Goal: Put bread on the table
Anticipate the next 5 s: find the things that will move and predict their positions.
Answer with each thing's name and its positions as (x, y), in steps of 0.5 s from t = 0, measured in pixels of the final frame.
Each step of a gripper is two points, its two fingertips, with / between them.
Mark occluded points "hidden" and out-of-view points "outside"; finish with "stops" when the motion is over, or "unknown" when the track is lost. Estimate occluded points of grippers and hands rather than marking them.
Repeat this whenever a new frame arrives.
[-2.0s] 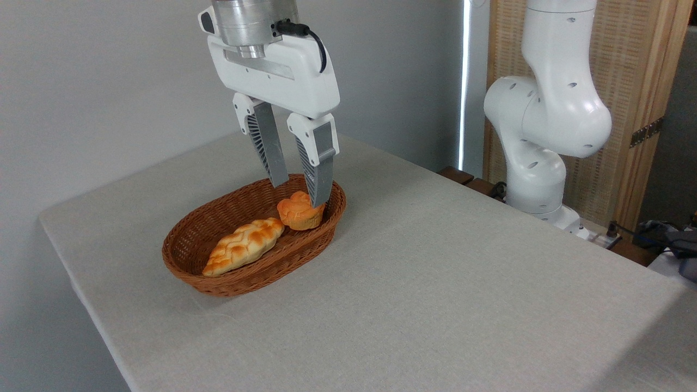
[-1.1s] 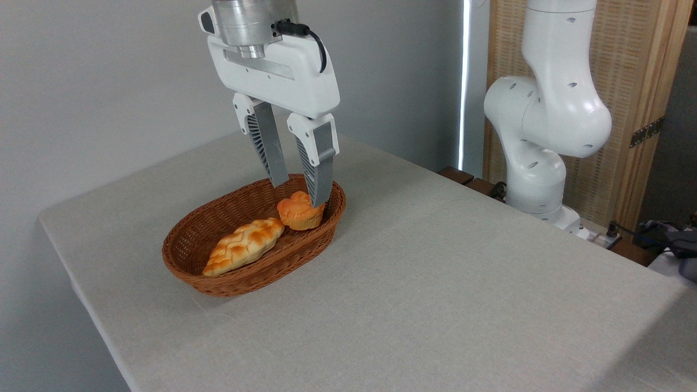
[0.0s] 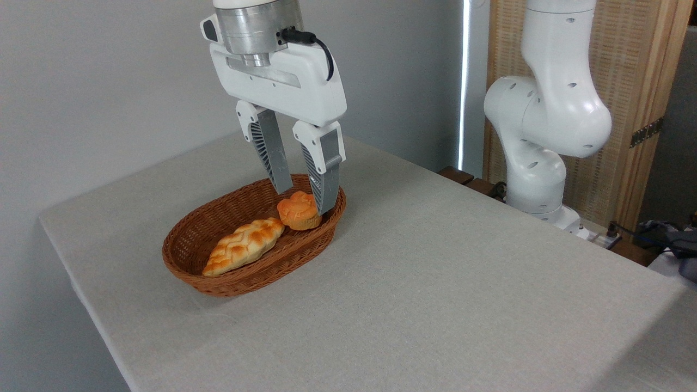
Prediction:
orange muffin: (301, 211) (301, 211) (301, 211) (301, 211) (301, 211) (301, 211) (301, 212) (301, 213) (301, 213) (298, 210) (289, 203)
robot gripper: (284, 192)/(326, 213) (283, 184)/(322, 206) (286, 163)/(315, 184) (286, 175)/(312, 197) (286, 182)/(310, 205) (286, 190)/(309, 213) (287, 194)/(307, 216) (288, 197)/(305, 217) (289, 200)/(304, 219) (286, 198)/(302, 215) (277, 191)/(292, 207)

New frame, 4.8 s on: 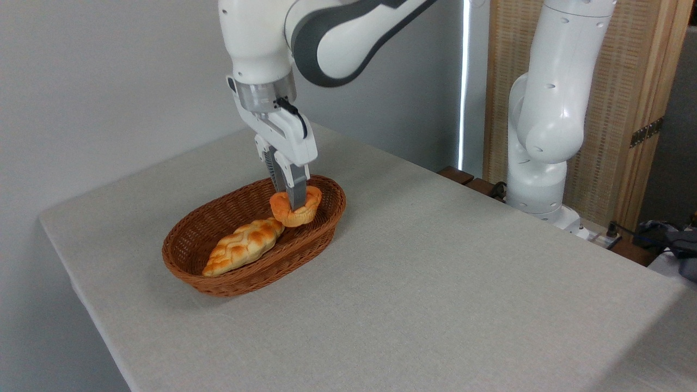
orange muffin: (295, 206) (279, 199) (285, 247) (283, 268) (281, 289) (278, 306) stops
robot gripper: (283, 194)/(298, 210) (267, 186)/(282, 203) (272, 231)/(286, 250) (271, 246)/(285, 268) (269, 261)/(284, 285) (268, 269)/(285, 295) (266, 250)/(292, 275) (264, 230)/(299, 254) (263, 218)/(304, 241) (266, 217)/(307, 239) (268, 217)/(310, 236)

